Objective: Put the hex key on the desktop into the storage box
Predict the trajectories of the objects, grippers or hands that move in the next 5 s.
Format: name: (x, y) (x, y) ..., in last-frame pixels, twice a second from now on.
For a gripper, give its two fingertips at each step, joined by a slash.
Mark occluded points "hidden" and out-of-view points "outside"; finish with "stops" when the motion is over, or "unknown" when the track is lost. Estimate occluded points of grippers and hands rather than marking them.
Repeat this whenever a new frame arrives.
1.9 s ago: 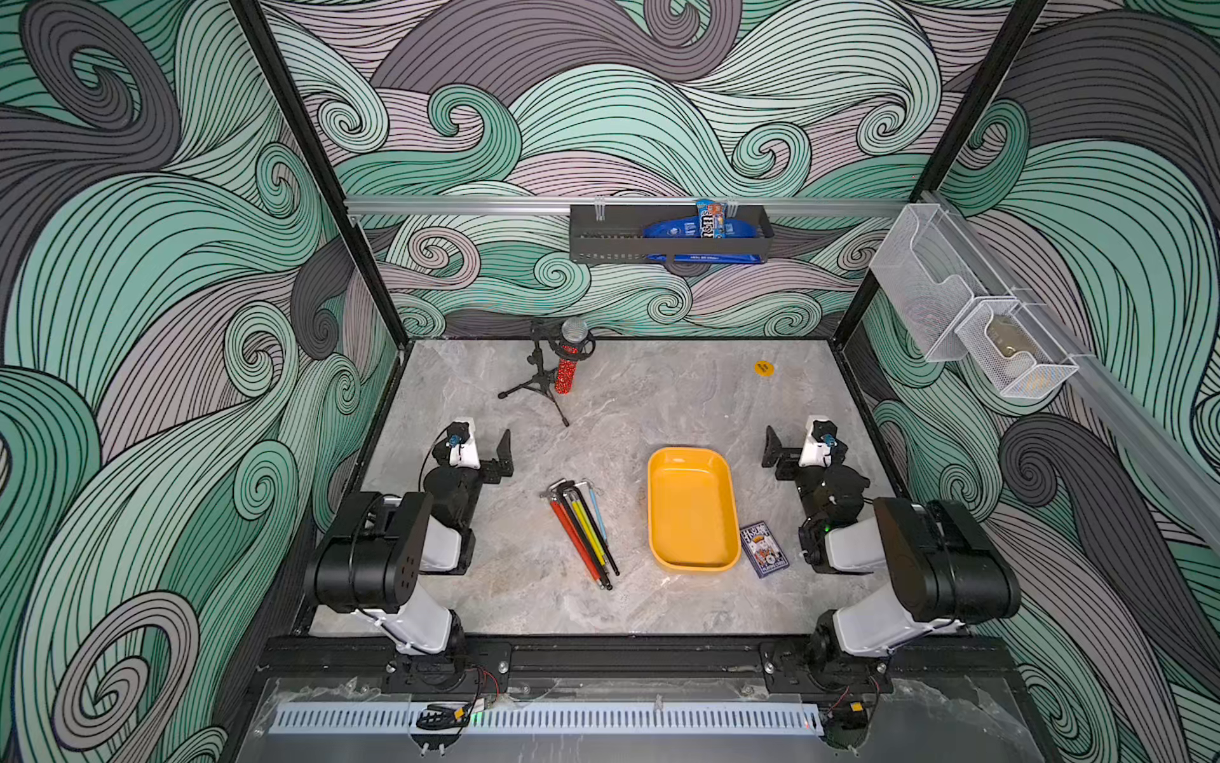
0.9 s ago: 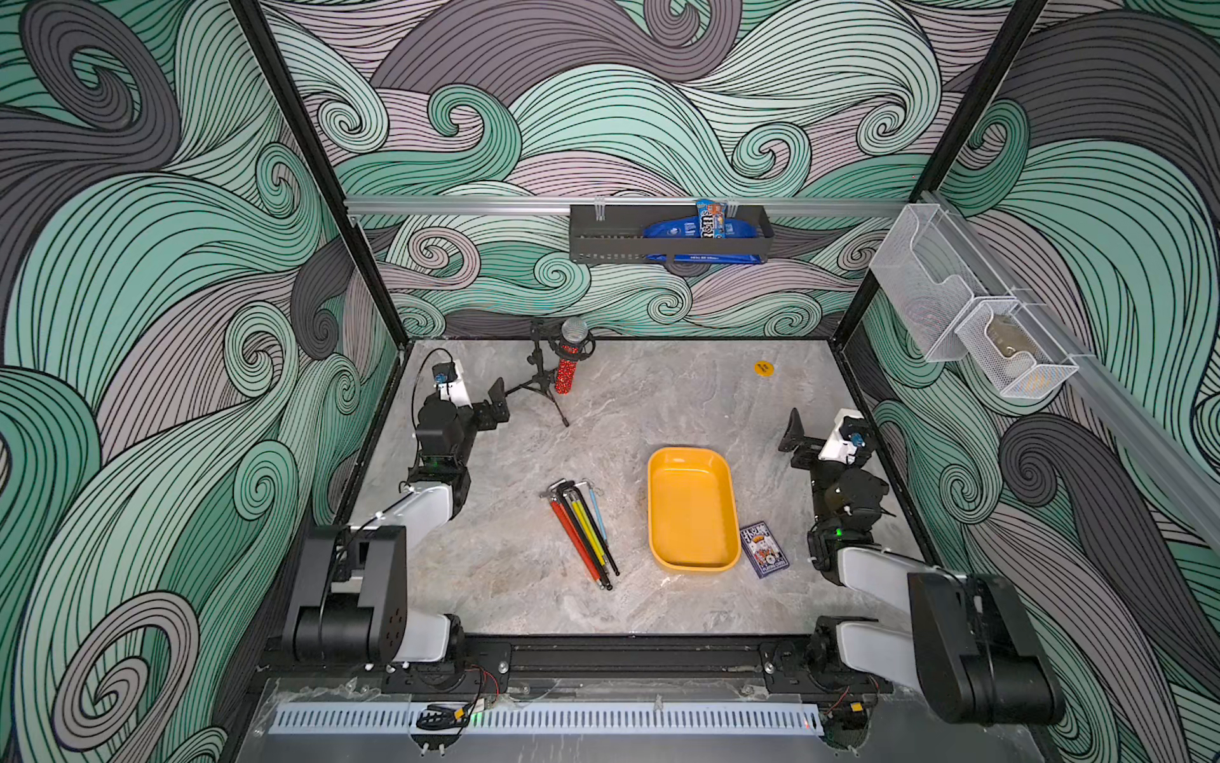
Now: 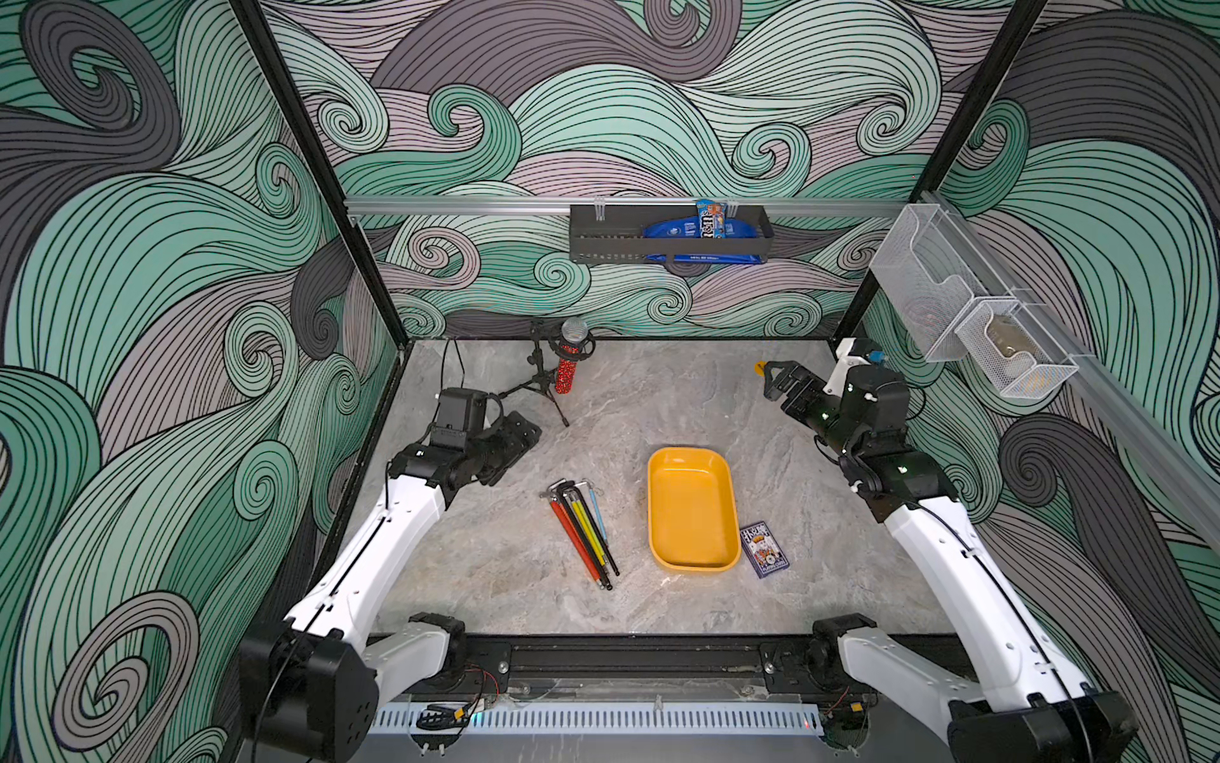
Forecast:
blue hex key: (593, 513) (593, 513) (593, 513) (593, 513) (593, 513) (595, 513) (599, 507) (617, 493) (664, 500) (711, 506) (713, 514)
robot's left gripper: (511, 456)/(538, 430) (500, 530)/(524, 509) (496, 538)/(519, 520) (492, 516)/(517, 500) (488, 505)/(515, 490) stops
robot's right gripper: (767, 365)/(805, 389) (690, 464)/(721, 467) (623, 504)/(636, 500) (600, 508)/(608, 505) (592, 506)/(603, 503) (595, 504)/(602, 502) (599, 500)/(601, 500) (595, 463)/(597, 463) (689, 474)/(692, 474) (713, 495)/(715, 495) (709, 506)/(711, 506)

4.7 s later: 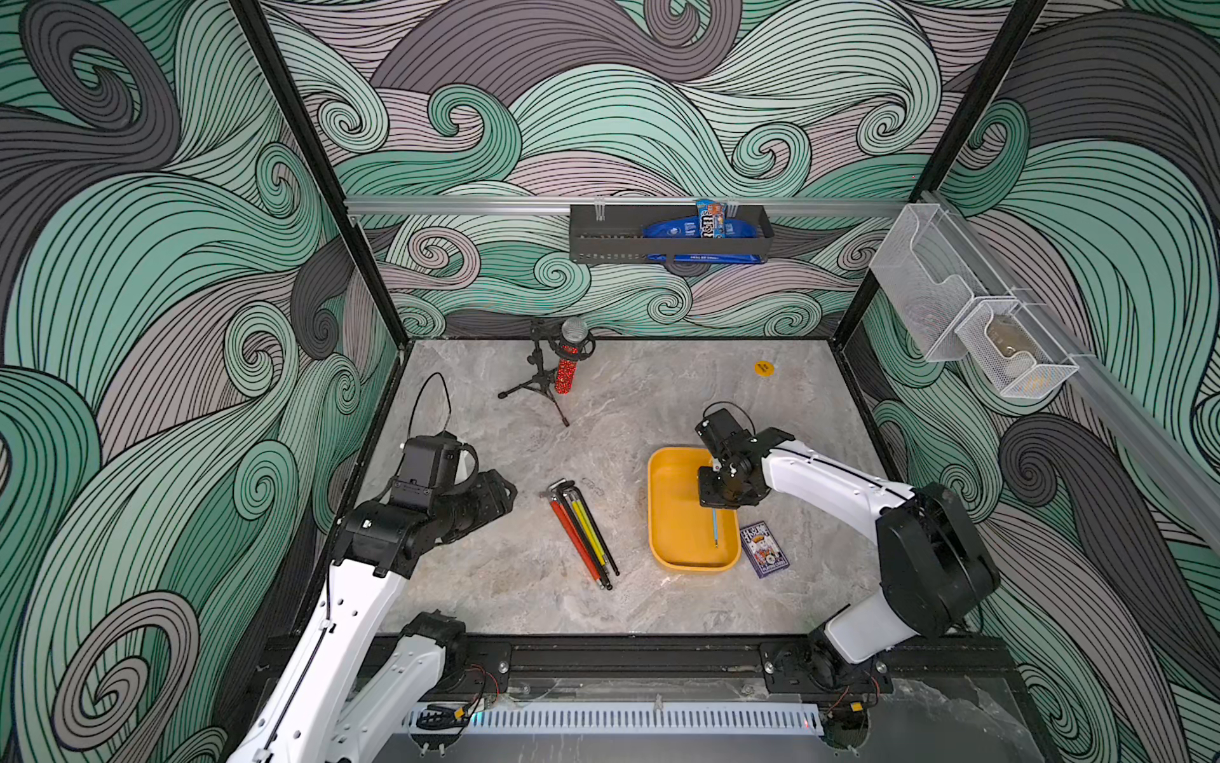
black hex key: (591, 526) (591, 526) (591, 526) (591, 526) (592, 526) (595, 526) (600, 523) (603, 520) (603, 512) (615, 488) (647, 465)
robot's right gripper: (712, 500)/(714, 500) (709, 506)/(710, 506) (631, 494)/(654, 488) (594, 517)/(610, 509) (591, 522)/(603, 515) (591, 521)/(599, 516) (595, 519)/(605, 514) (600, 513)/(603, 511) (599, 504)/(603, 503) (605, 484)/(608, 483) (647, 449)/(651, 449)

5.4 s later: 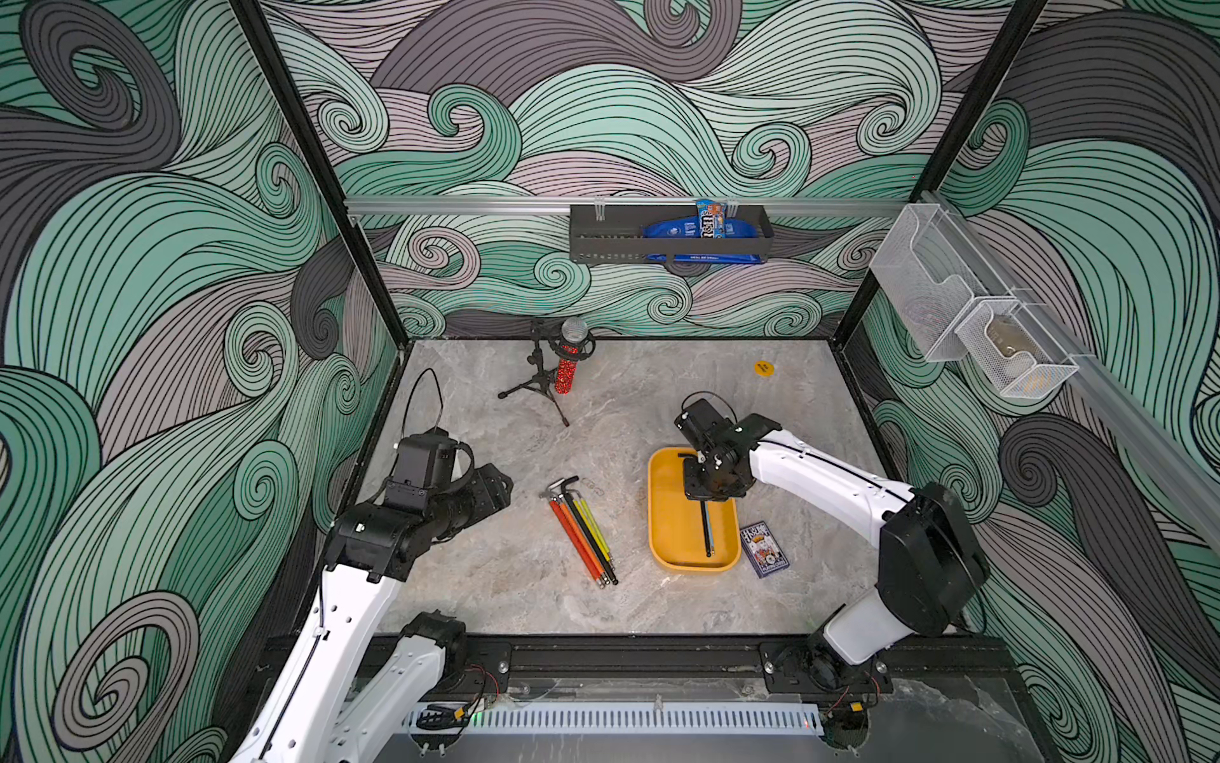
lime green hex key: (593, 525) (593, 525) (593, 525) (593, 525) (593, 525) (593, 525) (593, 525) (595, 524) (601, 522) (605, 520) (631, 497)
robot's right gripper: (699, 492)/(703, 492) (700, 502)/(704, 502) (698, 502)/(701, 502) (692, 502)/(706, 502) (624, 486)/(636, 482) (587, 525)/(596, 521) (590, 520)/(597, 517) (590, 518)/(598, 514) (596, 514)/(598, 513) (597, 512)/(600, 511) (612, 475)/(615, 474)

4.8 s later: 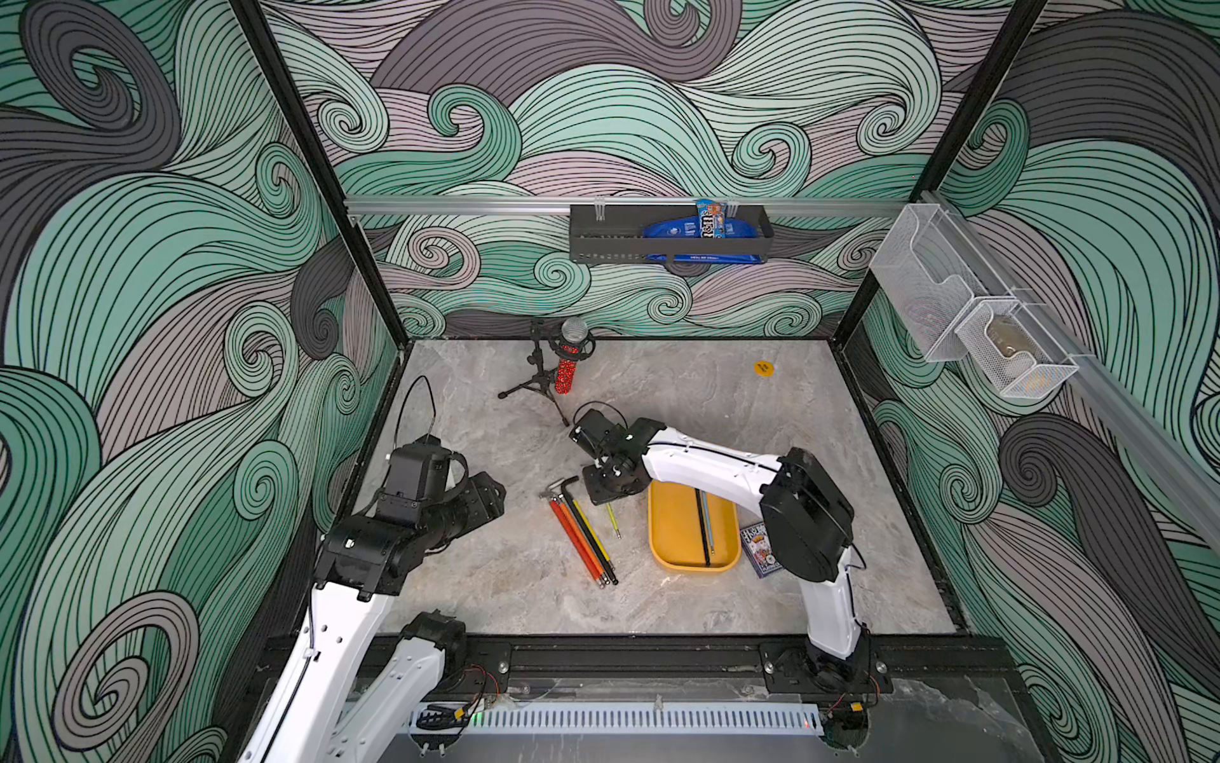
lime green hex key: (608, 502) (677, 488) (709, 515) (709, 523) stops
robot's right gripper: (603, 491)/(605, 491) (671, 472)/(674, 472) (706, 501)/(709, 501) (709, 506)/(712, 506) (704, 507)/(716, 507) (650, 477)/(661, 475) (595, 512)/(602, 508) stops

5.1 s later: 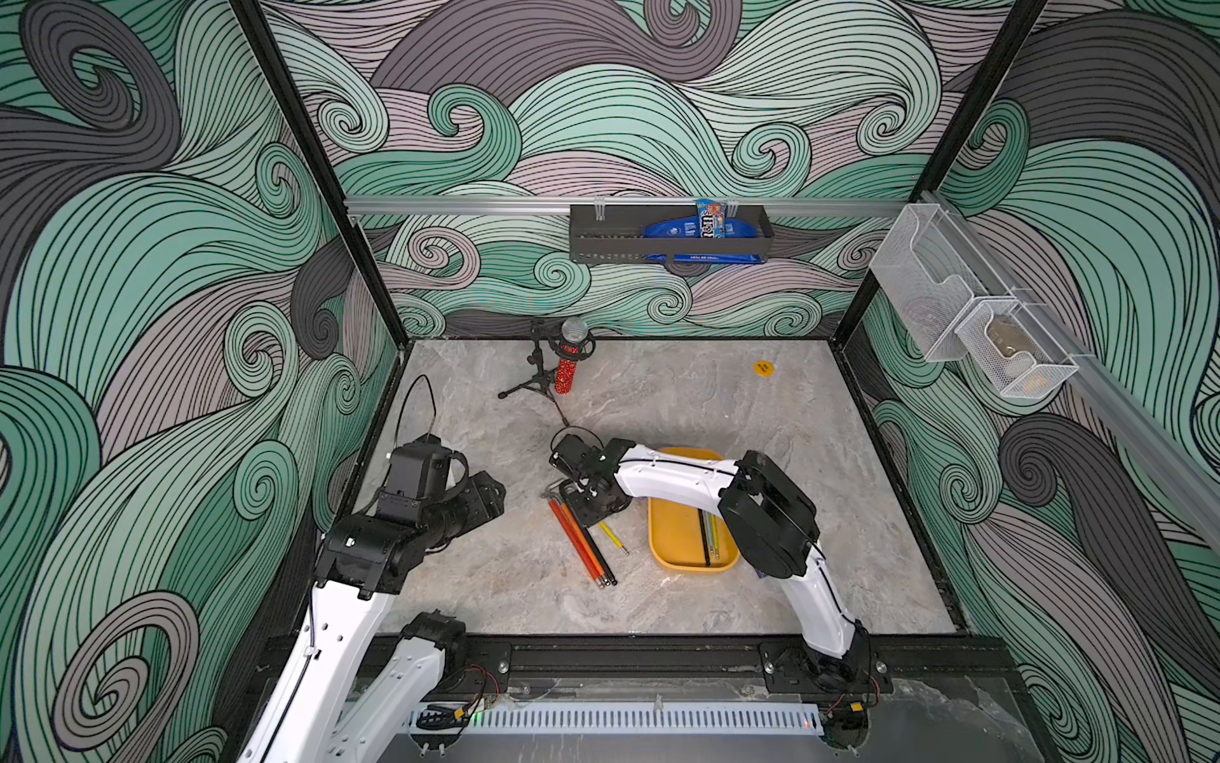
yellow hex key: (600, 521) (606, 522) (620, 519) (623, 496) (681, 488) (711, 511) (715, 521) stops
robot's right gripper: (590, 514)/(596, 511) (592, 512)/(595, 510) (613, 507)/(616, 506) (617, 484)/(620, 483) (674, 469)/(678, 470) (707, 497)/(710, 497) (709, 498)/(713, 498) (707, 502)/(713, 502) (695, 490)/(709, 490) (621, 500)/(630, 496) (588, 528)/(599, 522)

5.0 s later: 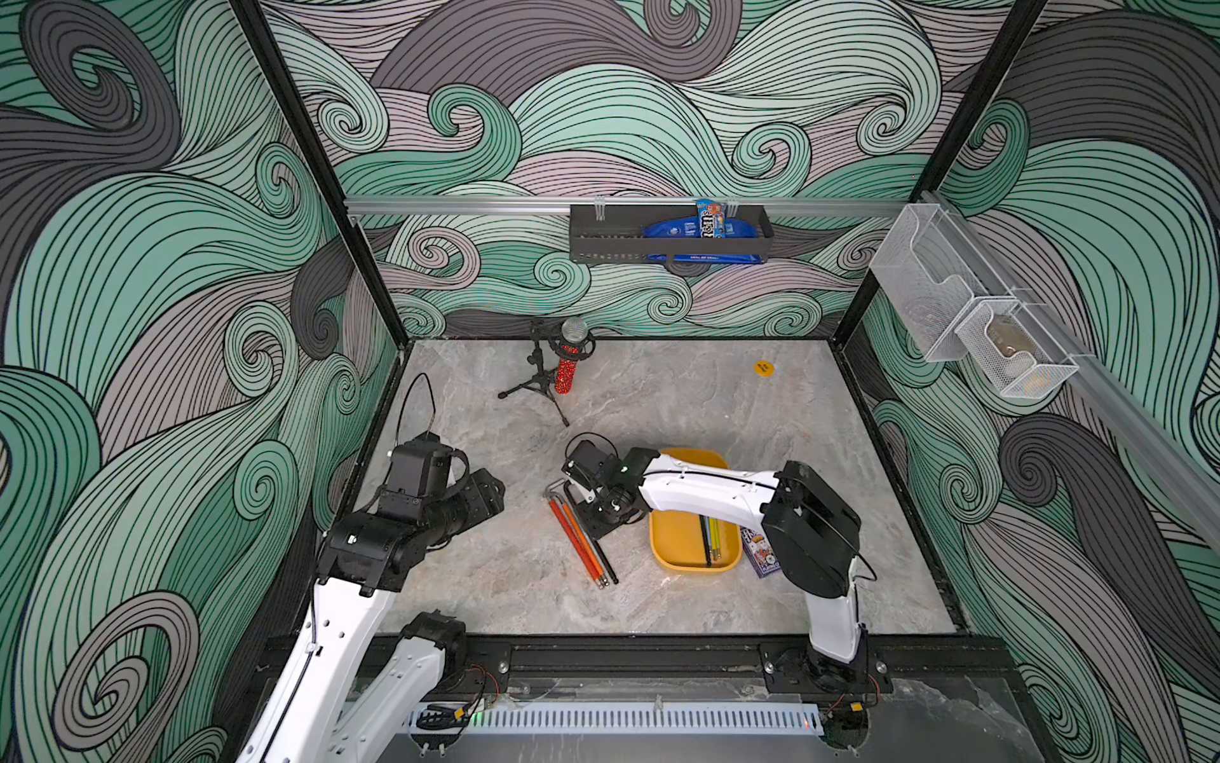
thick black hex key: (589, 530) (591, 529) (593, 528) (597, 525) (601, 520) (633, 489) (676, 495) (689, 505) (690, 510) stops
robot's right gripper: (588, 528)/(599, 522) (584, 530)/(595, 524) (586, 525)/(596, 519) (589, 520)/(593, 517) (588, 514)/(592, 512) (605, 468)/(610, 467) (673, 484)/(678, 484) (685, 494)/(690, 495) (682, 496)/(687, 496) (687, 502)/(692, 503) (685, 506)/(690, 506)

